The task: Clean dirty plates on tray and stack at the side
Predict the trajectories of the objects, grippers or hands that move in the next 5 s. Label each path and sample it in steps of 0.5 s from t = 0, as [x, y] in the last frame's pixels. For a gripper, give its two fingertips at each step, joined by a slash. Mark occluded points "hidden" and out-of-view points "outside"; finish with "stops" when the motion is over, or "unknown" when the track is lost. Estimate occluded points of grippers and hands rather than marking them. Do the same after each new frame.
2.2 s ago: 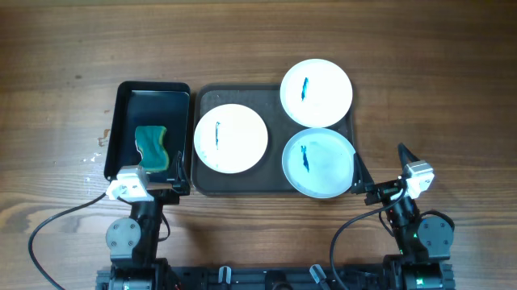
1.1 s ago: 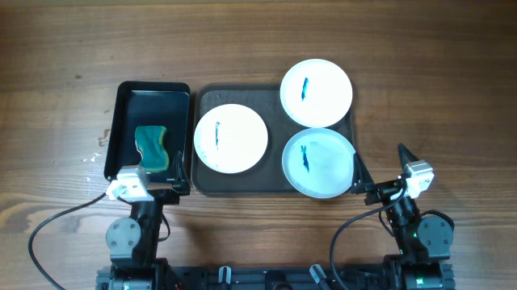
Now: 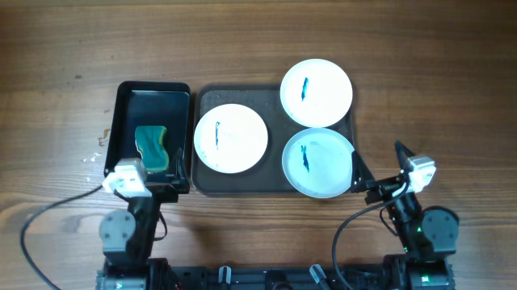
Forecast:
robot's left gripper: [134, 152]/[176, 149] [124, 127]/[169, 118] [154, 120]/[192, 108] [145, 121]/[183, 108] [139, 124]/[178, 112] [138, 124]/[178, 112] [128, 132]/[163, 117] [139, 150]/[162, 138] [154, 148]/[158, 147] [156, 145]/[156, 145] [157, 142]/[157, 142]
robot's right gripper: [355, 151]/[395, 142] [348, 119]/[386, 116] [324, 99]/[351, 101] [268, 114]/[285, 116] [267, 129]/[276, 130] [263, 134]/[268, 134] [264, 138]/[264, 138] stops

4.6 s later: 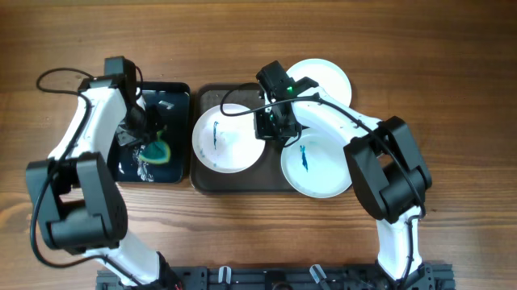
green and yellow sponge: [155, 150] [157, 149] [174, 139] [200, 133] [215, 134] [219, 135] [222, 137] [227, 138] [232, 136] [236, 135] [218, 130]
robot's left gripper: [154, 140]/[154, 140] [155, 140]/[155, 140] [164, 133]/[164, 133] [210, 122]/[210, 122] [212, 125]/[212, 125] [239, 130]/[239, 130] [209, 125]/[209, 125] [238, 134]/[238, 134] [213, 130]/[213, 130] [250, 134]/[250, 134] [204, 126]/[204, 126]

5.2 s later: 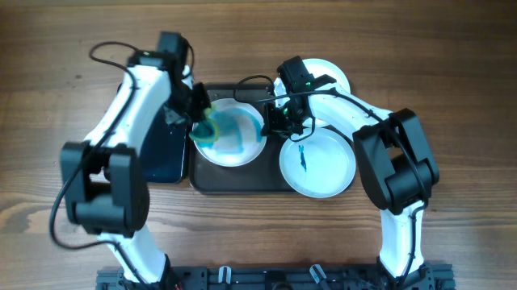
green and yellow sponge: [205, 127] [156, 120] [137, 117] [141, 116] [153, 113] [166, 110] [198, 108] [204, 108] stops
white plate with thin blue streak: [229, 133] [233, 123] [235, 112] [238, 102] [243, 97] [247, 91] [370, 89] [390, 116] [388, 124] stops
robot's left gripper: [202, 118]/[202, 118] [137, 107]/[137, 107] [131, 108]/[131, 108] [131, 108]/[131, 108] [131, 108]/[131, 108] [165, 98]/[165, 98] [202, 94]/[202, 94] stops
robot's right gripper: [263, 134]/[264, 134] [271, 126]/[272, 126] [274, 112]/[275, 112] [272, 100]/[272, 100] [265, 97]/[265, 96] [299, 85]/[299, 85] [422, 102]/[422, 102] [418, 143]/[419, 143] [411, 140]/[418, 145] [354, 162]/[365, 165] [350, 169]/[355, 171]

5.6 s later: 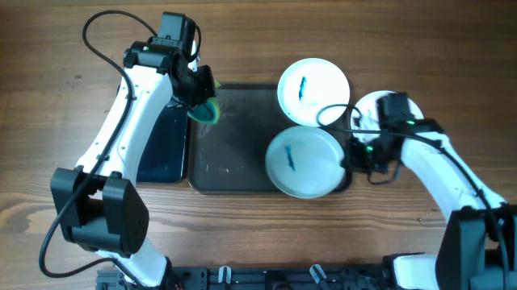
green and yellow sponge: [204, 108] [205, 107] [208, 107] [212, 110] [226, 136] [231, 144] [232, 147] [240, 140] [232, 147] [223, 145] [204, 133]
light blue plate: [305, 162] [265, 146] [241, 137] [238, 138] [238, 139] [238, 139] [236, 142] [235, 140] [234, 142] [235, 142] [237, 139]
robot's left gripper: [204, 96]/[204, 96] [204, 94]/[204, 93] [211, 95]/[211, 95] [211, 95]/[211, 95] [228, 130]/[228, 130] [246, 132]/[246, 132] [218, 135]/[218, 135] [239, 126]/[239, 126] [223, 144]/[223, 144] [235, 131]/[235, 131] [207, 130]/[207, 130]
robot's right gripper: [342, 164]/[342, 164] [284, 148]/[284, 148] [270, 129]/[281, 130] [273, 136]/[274, 136] stops

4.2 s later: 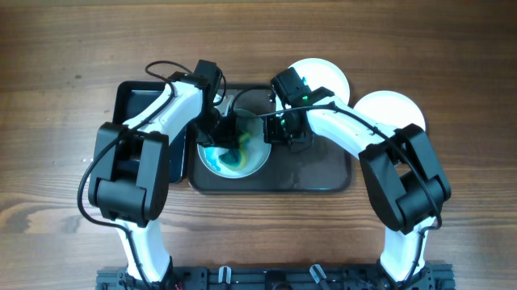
green and yellow sponge: [234, 153] [216, 140] [197, 128] [181, 118] stops
light blue plate: [234, 143] [236, 141] [238, 138] [244, 130] [267, 102] [281, 83] [279, 89] [324, 96] [395, 103] [390, 122] [389, 123]
robot's left gripper: [237, 146]/[237, 146] [224, 130]/[224, 130] [203, 117]/[203, 117] [176, 106]/[176, 106] stops
robot's right gripper: [269, 140]/[270, 140] [271, 137]/[271, 137] [271, 138]/[271, 138] [283, 128]/[283, 128] [305, 108]/[306, 108] [318, 88]/[318, 88] [297, 105]/[298, 105] [369, 97]/[369, 97] [434, 126]/[434, 127] [413, 142]/[421, 148] [351, 79]/[363, 82]

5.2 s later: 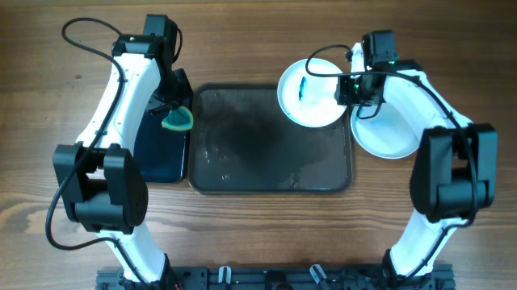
green and yellow sponge: [178, 118] [178, 118] [178, 118] [178, 118] [180, 118] [203, 122] [247, 142] [247, 145] [260, 140] [238, 141] [263, 147]
white plate with thick blue streak: [313, 93] [317, 95] [317, 97] [313, 100] [297, 113] [259, 139] [257, 139] [256, 140] stops
robot's left gripper: [174, 106]/[174, 105] [174, 106]/[174, 105] [174, 106]/[174, 105] [174, 105]/[174, 105] [175, 106]/[175, 106] [201, 103]/[201, 103] [251, 131]/[251, 131] [234, 135]/[234, 135] [265, 134]/[265, 134] [230, 131]/[230, 131] [268, 138]/[268, 138]
robot's right gripper: [337, 95]/[349, 96] [339, 93]/[352, 93] [350, 80]/[361, 79] [347, 94]/[347, 94] [327, 108]/[327, 108] [292, 137]/[293, 137] [292, 138]/[292, 138] [290, 144]/[290, 144] stops

